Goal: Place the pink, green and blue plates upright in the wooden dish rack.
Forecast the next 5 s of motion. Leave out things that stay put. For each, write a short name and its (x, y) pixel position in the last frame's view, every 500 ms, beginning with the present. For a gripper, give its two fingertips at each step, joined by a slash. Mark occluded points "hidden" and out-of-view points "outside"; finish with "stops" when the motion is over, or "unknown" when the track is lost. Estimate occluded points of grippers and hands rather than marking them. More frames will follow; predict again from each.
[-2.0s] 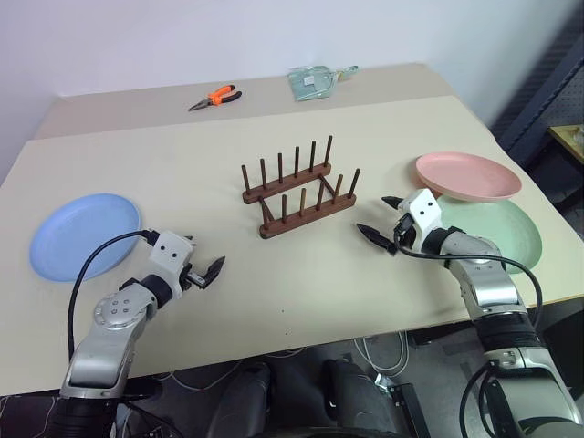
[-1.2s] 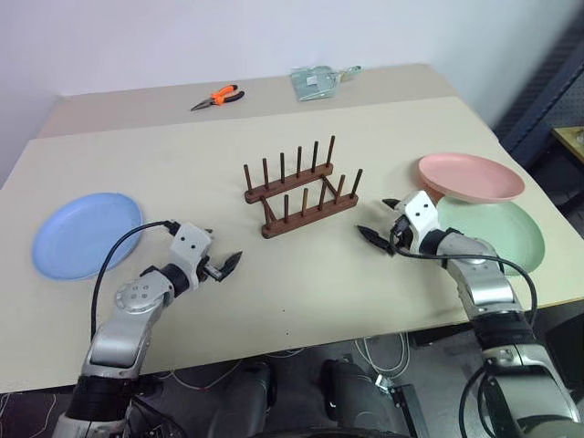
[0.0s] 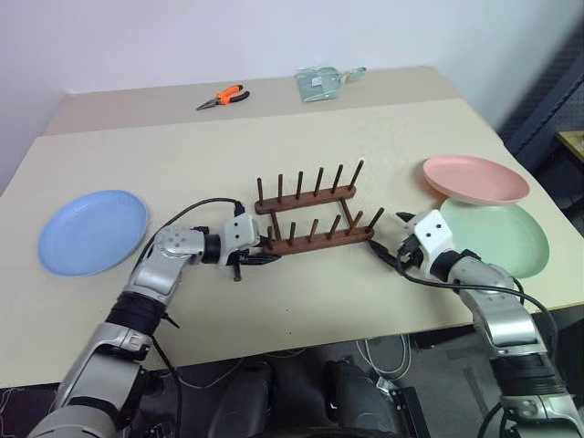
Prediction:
wooden dish rack: (316, 214) (301, 219) (317, 214) (306, 184) stops
pink plate: (475, 180) (462, 174) (484, 185) (474, 182) (477, 181) (477, 170) (401, 102) (359, 91) (360, 125) (356, 145) (354, 145)
green plate: (494, 237) (481, 230) (500, 243) (492, 238) (495, 238) (494, 237) (495, 238) (498, 239) (498, 237) (499, 234) (500, 227)
blue plate: (92, 233) (80, 241) (104, 227) (96, 234) stops
left gripper: (271, 240)/(282, 256) (251, 242)/(257, 267) (287, 253)/(291, 255) (269, 215)/(273, 217) (272, 225)/(277, 227) (293, 232)/(297, 235) (293, 233)/(297, 236) (289, 235)/(293, 237) (292, 236)/(295, 238) (298, 234)/(301, 236) (301, 236)/(304, 238)
right gripper: (367, 239)/(395, 213) (381, 250)/(393, 236) (346, 244)/(350, 240) (351, 211)/(356, 209) (431, 193)/(439, 174) (452, 196)/(458, 190) (389, 140)/(396, 136) (352, 116)/(360, 113) (357, 121)/(377, 114) (381, 133)/(414, 120) (424, 175)/(441, 166)

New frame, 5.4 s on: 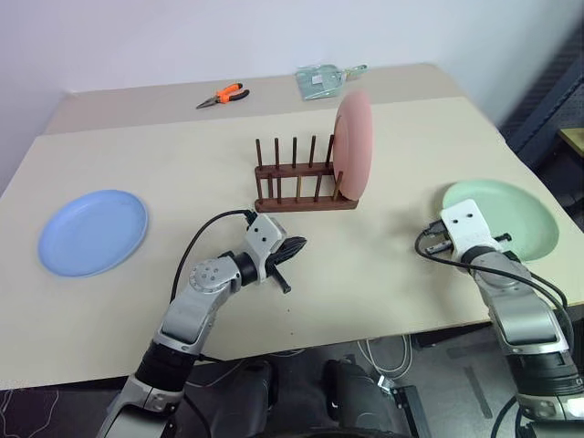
green plate: (500, 221) (378, 45) (300, 91) (293, 127) (300, 146) stops
blue plate: (92, 233) (88, 235) (86, 236) (85, 237) (83, 238) (86, 237) (115, 199) (158, 142) (185, 111) (200, 99) (203, 92)
left gripper: (303, 237)/(307, 240) (264, 220)/(268, 222) (235, 215)/(239, 217) (233, 217)/(238, 219) (237, 220)/(242, 222) (72, 228)/(76, 226) (50, 204)/(55, 201) (93, 139)/(98, 137) (120, 106)/(125, 104) (134, 112)/(147, 111) (151, 171)/(170, 173)
right gripper: (459, 208)/(464, 203) (366, 37)/(377, 37) (289, 64)/(297, 63) (275, 78)/(292, 77) (275, 76)/(306, 73) (233, 171)/(248, 119) (217, 202)/(222, 143) (216, 210)/(217, 154) (212, 195)/(210, 164) (206, 169)/(206, 162) (198, 140)/(206, 135)

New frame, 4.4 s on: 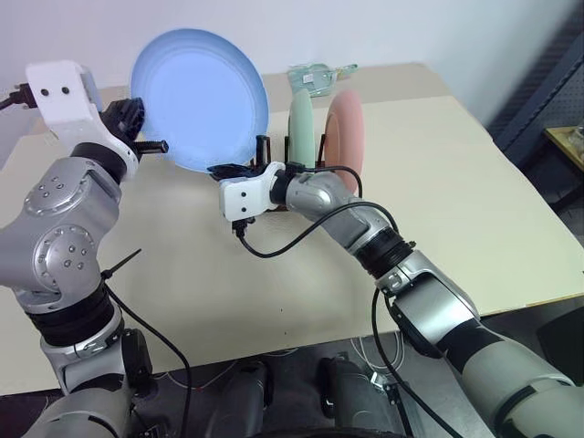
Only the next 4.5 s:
blue plate: (199, 100) (203, 94) (206, 87) (250, 107) (243, 94) (239, 96) (248, 119) (256, 142) (261, 147) (265, 147)
left gripper: (130, 100)/(142, 99) (148, 159)/(166, 161) (165, 218)/(189, 223) (183, 222)/(207, 228) (189, 222)/(213, 229) (192, 223)/(215, 230) stops
right gripper: (208, 174)/(206, 168) (200, 146)/(206, 141) (192, 118)/(206, 113) (230, 110)/(243, 110) (226, 92)/(239, 92) (223, 90)/(240, 88) (226, 107)/(250, 100) (229, 124)/(259, 112) (295, 155)/(322, 135) (391, 196)/(417, 175)

